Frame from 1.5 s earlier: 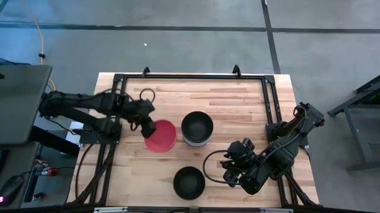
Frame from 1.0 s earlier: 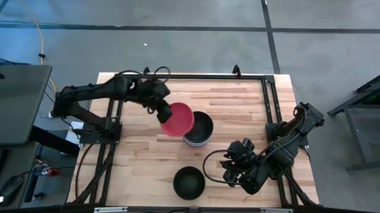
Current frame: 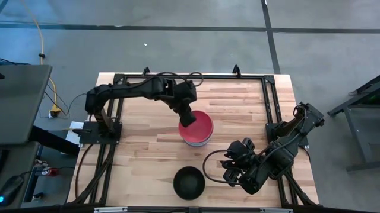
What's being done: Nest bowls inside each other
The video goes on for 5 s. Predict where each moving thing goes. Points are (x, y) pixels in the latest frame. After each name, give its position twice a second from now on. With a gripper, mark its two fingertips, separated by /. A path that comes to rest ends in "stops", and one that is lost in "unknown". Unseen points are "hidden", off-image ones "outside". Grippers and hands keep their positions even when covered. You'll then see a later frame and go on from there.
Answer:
robot's left gripper: (190, 114)/(190, 114) (190, 112)/(190, 112) (188, 113)/(188, 113) (188, 112)/(188, 112) (190, 115)/(190, 115) (193, 111)/(196, 117) (167, 100)/(170, 109) (134, 94)/(137, 102) (124, 105)/(127, 112) (122, 103)/(124, 110) (121, 103)/(123, 110)
robot's right gripper: (221, 162)/(224, 156) (220, 161)/(224, 155) (220, 161)/(224, 155) (220, 160)/(224, 155) (220, 160)/(224, 155) (223, 160)/(227, 155) (214, 178)/(218, 173) (208, 173)/(211, 168) (203, 174)/(206, 169) (199, 175)/(202, 172) (200, 175)/(203, 173)

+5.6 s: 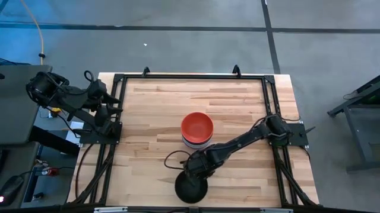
black bowl: (191, 186) (201, 173) (208, 141) (204, 123) (200, 122) (198, 125) (197, 127) (199, 129) (194, 131) stops
robot's left gripper: (122, 103)/(123, 110) (122, 102)/(123, 110) (122, 101)/(124, 109) (122, 100)/(124, 108) (122, 98)/(124, 106) (122, 97)/(125, 105) (122, 97)/(125, 105) (122, 97)/(125, 105) (123, 98)/(125, 106) (125, 98)/(127, 106) (142, 99)/(145, 108)
robot's right gripper: (203, 177)/(203, 177) (213, 164)/(213, 164) (219, 135)/(219, 135) (216, 115)/(216, 115) (212, 116)/(212, 116) (209, 116)/(209, 116) (208, 122)/(208, 122) (213, 124)/(213, 124) (205, 124)/(207, 123) (199, 120)/(203, 118) (208, 108)/(210, 105)

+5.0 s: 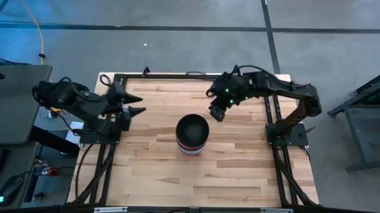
robot's left gripper: (142, 99)/(145, 108) (148, 103)/(152, 112) (143, 99)/(147, 108) (143, 99)/(146, 108) (143, 99)/(146, 108) (144, 97)/(148, 107) (137, 90)/(141, 101) (123, 93)/(122, 102) (113, 93)/(111, 104) (127, 118)/(122, 127) (133, 130)/(126, 139)
robot's right gripper: (208, 108)/(210, 105) (205, 122)/(205, 121) (202, 126)/(202, 126) (200, 121)/(200, 121) (203, 125)/(203, 125) (200, 121)/(201, 119) (225, 102)/(225, 99) (255, 90)/(255, 87) (274, 84)/(274, 81) (273, 81)/(273, 79) (274, 80)/(274, 77)

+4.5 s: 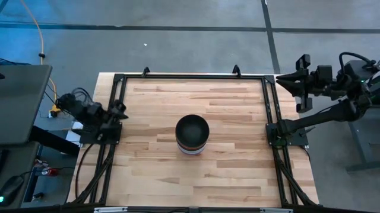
robot's left gripper: (127, 118)/(122, 127) (133, 130)/(126, 139) (130, 133)/(124, 142) (135, 128)/(129, 138) (133, 121)/(128, 131) (145, 122)/(141, 131) (150, 114)/(148, 123) (151, 119)/(149, 127) (152, 124)/(150, 133) stops
robot's right gripper: (273, 81)/(273, 79) (274, 80)/(274, 77) (271, 77)/(272, 75) (266, 78)/(266, 75) (265, 78)/(265, 76) (263, 79)/(263, 77) (258, 80)/(258, 78) (257, 80)/(257, 78) (257, 80)/(257, 78) (256, 82)/(256, 80) (255, 91)/(255, 89)

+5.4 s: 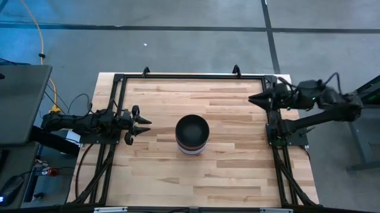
robot's right gripper: (248, 100)/(248, 98) (248, 107)/(248, 105) (243, 113)/(243, 111) (240, 120)/(240, 118) (236, 125)/(236, 123) (238, 123)/(238, 121) (235, 121)/(236, 119) (236, 125)/(236, 123) (239, 121)/(239, 121) (244, 122)/(244, 121) (241, 118)/(241, 118)

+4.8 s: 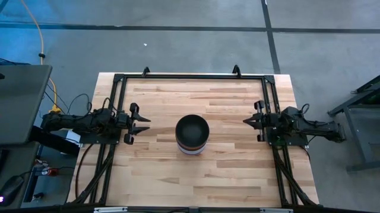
robot's right gripper: (243, 121)/(243, 121) (238, 118)/(238, 118) (238, 119)/(238, 119) (236, 121)/(236, 121) (237, 122)/(237, 122) (239, 122)/(239, 122) (239, 125)/(239, 125) stops

